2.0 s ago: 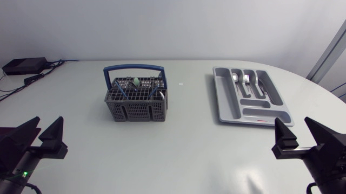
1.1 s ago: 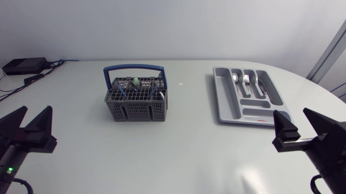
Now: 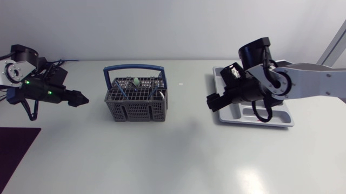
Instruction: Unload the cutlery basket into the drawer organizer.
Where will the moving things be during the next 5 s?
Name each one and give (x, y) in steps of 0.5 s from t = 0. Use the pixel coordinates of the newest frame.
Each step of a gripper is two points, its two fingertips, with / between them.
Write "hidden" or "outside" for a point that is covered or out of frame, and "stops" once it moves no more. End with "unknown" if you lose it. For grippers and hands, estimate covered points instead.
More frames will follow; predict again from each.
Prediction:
gray cutlery basket with blue handle: (137, 97) (137, 97) (137, 97) (146, 100) (151, 104) (153, 106) (155, 109) stops
blue straw: (124, 94) (124, 94) (124, 94) (134, 98) (139, 101) (141, 104) (143, 107) stops
blue straw: (150, 95) (150, 95) (150, 95) (162, 98) (168, 101) (170, 105) (173, 108) stops
white plastic spoon: (162, 100) (162, 100) (162, 100) (173, 104) (179, 108) (181, 112) (183, 116) stops
robot's left gripper: (79, 101)/(93, 105) (101, 100)/(106, 102) (109, 101)/(113, 102) (117, 102)/(121, 105) (127, 112)/(131, 116) (123, 113)/(128, 118) (104, 86)/(115, 103) (127, 101)/(134, 123) (137, 106)/(141, 120) (141, 103)/(144, 112) (142, 103)/(143, 106)
robot's right gripper: (207, 104)/(225, 95) (190, 97)/(192, 96) (169, 99)/(170, 99) (172, 105)/(172, 104) (186, 117)/(186, 117) (189, 118)/(193, 116) (199, 110)/(217, 98) (202, 123)/(220, 109) (201, 128)/(218, 112) (201, 129)/(218, 114) (201, 131)/(218, 115)

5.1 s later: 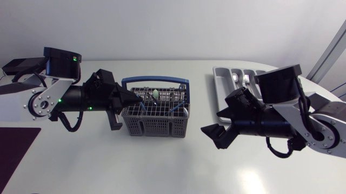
blue straw: (144, 108) (142, 104) (144, 98) (145, 93) (175, 113) (182, 108) (182, 106) (194, 108) (219, 103) (233, 96) (230, 93)
robot's left gripper: (142, 103)/(143, 106) (139, 97)/(139, 100) (127, 89)/(128, 92) (129, 81)/(130, 84) (172, 103)/(173, 106) (180, 96)/(181, 99) (179, 94)/(180, 97) (160, 55)/(168, 70) (156, 57)/(168, 78) (175, 98)/(178, 128) (176, 107)/(175, 134)
robot's right gripper: (200, 131)/(218, 116) (199, 134)/(216, 118) (197, 139)/(214, 120) (196, 140)/(214, 114) (184, 136)/(199, 112) (180, 125)/(189, 111) (181, 120)/(183, 117) (190, 123)/(191, 122) (224, 111)/(224, 111) (231, 99)/(231, 99) (229, 96)/(229, 96)

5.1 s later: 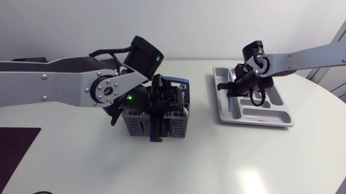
blue straw: (229, 92) (229, 95) (230, 98) stops
blue straw: hidden hidden hidden (173, 109) (173, 109) (173, 109) (174, 108) (174, 108) (175, 105) (180, 98) (191, 92)
robot's left gripper: (177, 107)/(176, 133) (176, 98)/(176, 119) (177, 101)/(177, 114) (177, 108)/(177, 118) (180, 111)/(179, 115) (179, 111)/(180, 114) (179, 105)/(180, 108) (182, 104)/(182, 107) (185, 100)/(185, 103) (190, 94)/(190, 97) (198, 81)/(199, 85)
robot's right gripper: (228, 97)/(228, 97) (218, 97)/(230, 97) (218, 102)/(234, 102) (217, 104)/(234, 103) (218, 105)/(235, 104) (219, 105)/(235, 104) (217, 106)/(234, 104) (212, 105)/(229, 102) (197, 122)/(210, 109) (194, 127)/(206, 111) (200, 127)/(212, 108)

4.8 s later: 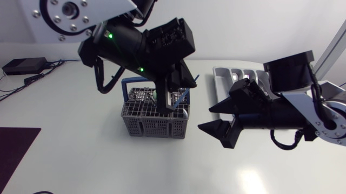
blue straw: (184, 94) (201, 89) (208, 94) (208, 97) (205, 97) (205, 97) (227, 93) (231, 92) (228, 95) (224, 99) (222, 102)
robot's left gripper: (194, 90)/(195, 94) (209, 81)/(210, 84) (215, 85)/(217, 88) (216, 88)/(218, 91) (213, 84)/(215, 87) (190, 38)/(205, 49) (171, 40)/(183, 66) (179, 89)/(174, 119) (188, 103)/(177, 130) (191, 111)/(178, 132) (188, 108)/(179, 119)
robot's right gripper: (197, 128)/(209, 111) (205, 123)/(218, 103) (201, 121)/(211, 106) (198, 114)/(203, 106) (196, 111)/(197, 110) (199, 113)/(200, 112) (226, 105)/(226, 105) (230, 99)/(230, 99) (228, 101)/(229, 101) (227, 100)/(243, 100) (229, 106)/(248, 106)

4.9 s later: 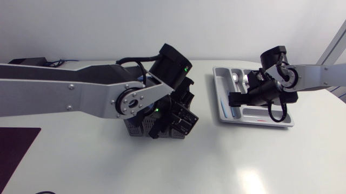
white plastic spoon: hidden hidden hidden hidden hidden (183, 106) (186, 102) (217, 93) (228, 95) (230, 98) (230, 101)
robot's left gripper: (188, 110)/(178, 123) (186, 109)/(180, 117) (185, 112)/(180, 118) (185, 115)/(182, 118) (185, 109)/(182, 113) (183, 99)/(180, 104) (181, 93)/(179, 98) (207, 80)/(208, 85) (211, 88)/(214, 92) (214, 87)/(218, 90) (215, 91)/(219, 95)
robot's right gripper: (228, 106)/(247, 106) (229, 108)/(248, 108) (229, 107)/(248, 107) (229, 108)/(249, 107) (226, 106)/(247, 104) (228, 101)/(250, 97) (227, 99)/(249, 91) (234, 98)/(260, 82) (226, 102)/(251, 83) (223, 104)/(241, 89) (221, 100)/(233, 89)

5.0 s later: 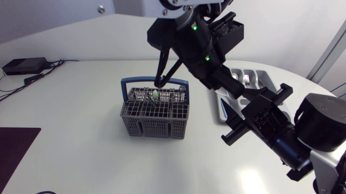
white plastic spoon: (230, 101) (231, 103) (230, 105) (236, 110) (260, 106) (266, 106) (268, 110) (263, 118) (260, 118) stops
robot's left gripper: (215, 91)/(219, 95) (215, 94)/(218, 97) (209, 85)/(226, 100) (171, 15)/(199, 29) (156, 58)/(167, 87) (150, 76)/(153, 107) (153, 84)/(152, 114) (152, 84)/(151, 115) (150, 84)/(146, 115) (148, 95)/(139, 120) (154, 105)/(144, 120)
robot's right gripper: (221, 100)/(233, 89) (223, 98)/(225, 96) (223, 99)/(224, 99) (232, 116)/(232, 116) (257, 109)/(258, 109) (265, 108)/(265, 108) (263, 115)/(263, 115) (260, 118)/(262, 111) (266, 118)/(270, 104) (251, 146)/(253, 121) (249, 150)/(251, 124)

